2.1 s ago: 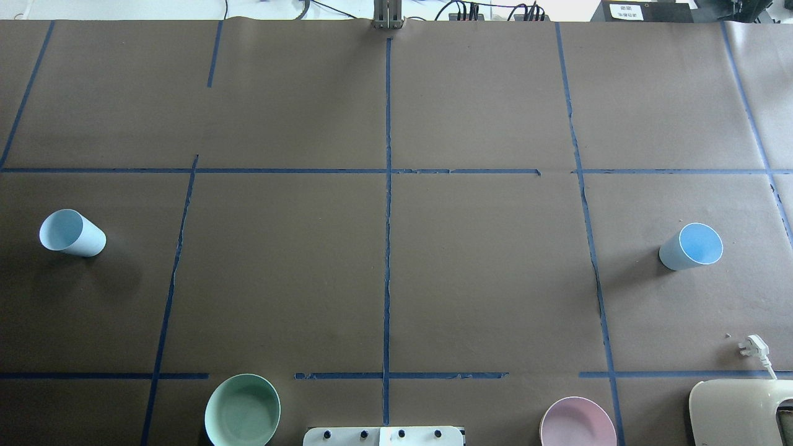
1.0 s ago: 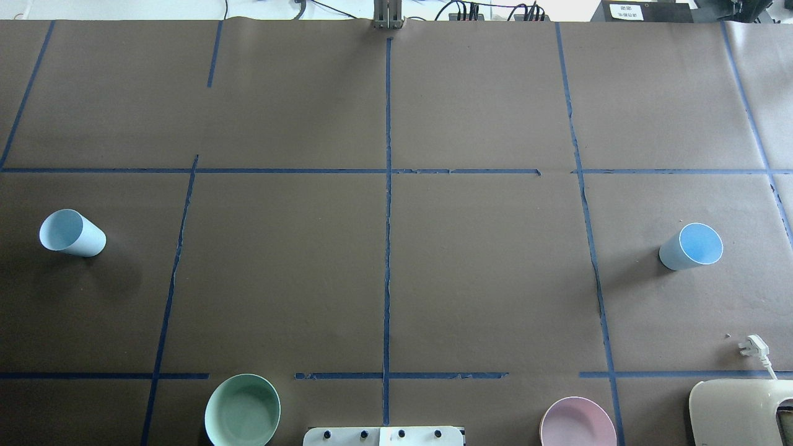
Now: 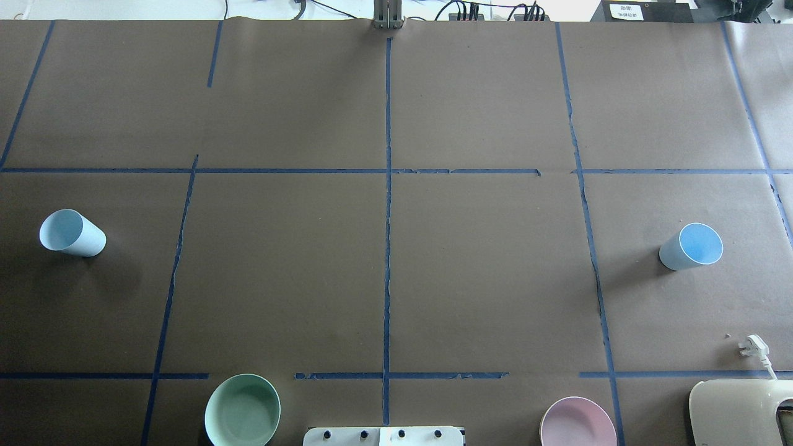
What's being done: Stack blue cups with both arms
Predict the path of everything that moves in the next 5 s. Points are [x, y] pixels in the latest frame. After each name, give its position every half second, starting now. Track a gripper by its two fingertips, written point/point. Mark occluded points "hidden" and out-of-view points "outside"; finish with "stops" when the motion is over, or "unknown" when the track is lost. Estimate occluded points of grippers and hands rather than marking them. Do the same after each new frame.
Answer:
pale blue cup: [73, 233] [73, 233] [73, 233] [73, 233] [73, 233] [97, 217] [198, 223] [330, 240] [401, 246] [400, 242] [392, 240]
robot's left gripper: outside outside outside/[32, 222] [11, 230]/[55, 229] [33, 232]/[64, 232] [71, 228]/[73, 228] [215, 220]/[217, 219] [348, 261]/[350, 261] [385, 253]/[387, 253] [380, 248]/[381, 248] [373, 247]/[374, 246]

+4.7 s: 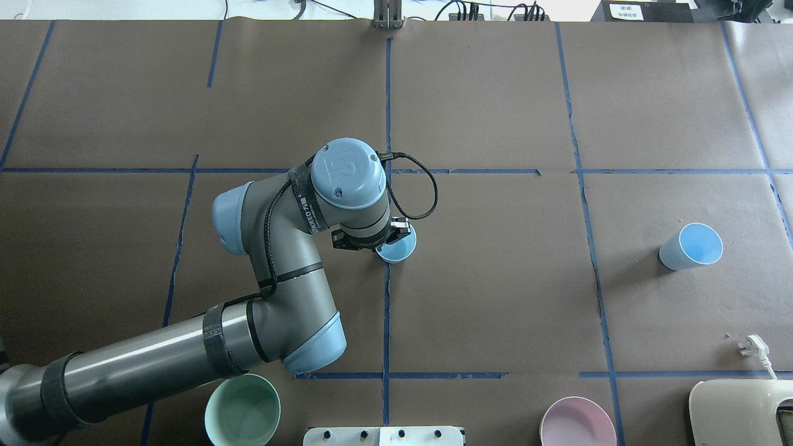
brighter blue cup: [691, 247] [691, 247] [691, 247] [691, 247] [691, 247] [691, 247] [685, 244] [647, 231] [531, 213] [439, 217] [396, 222]
robot's left gripper: [376, 247]/[377, 247] [371, 247]/[374, 246] [333, 242]/[377, 233] [321, 239]/[370, 229] [320, 240]/[370, 230] [317, 242]/[366, 232] [316, 242]/[366, 232] [300, 234]/[350, 225] [249, 234]/[299, 234] [213, 235]/[264, 239] [215, 239]/[265, 243]
robot's right gripper: outside outside outside [742, 239]/[782, 236] [716, 239]/[757, 239] [704, 250]/[746, 249] [704, 253]/[724, 252] [675, 232]/[676, 232] [552, 220]/[554, 220] [448, 226]/[450, 227] [416, 230]/[418, 231]

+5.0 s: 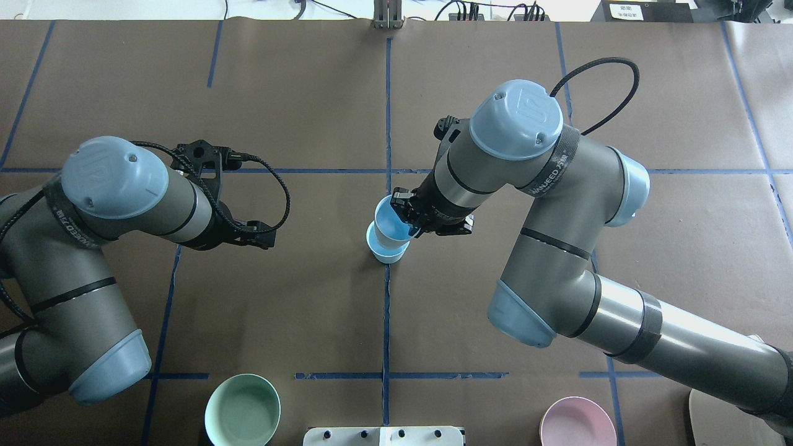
robot's left gripper: [215, 239]/[265, 243] [217, 239]/[267, 244] [217, 239]/[267, 244] [217, 239]/[267, 244] [194, 223]/[243, 230] [69, 178]/[116, 195] outside outside outside outside outside
robot's right gripper: [416, 231]/[418, 231] [412, 232]/[414, 233] [410, 232]/[412, 232] [399, 225]/[420, 233] [417, 199]/[467, 215] [546, 187]/[596, 193] [719, 191]/[766, 185] outside outside stops

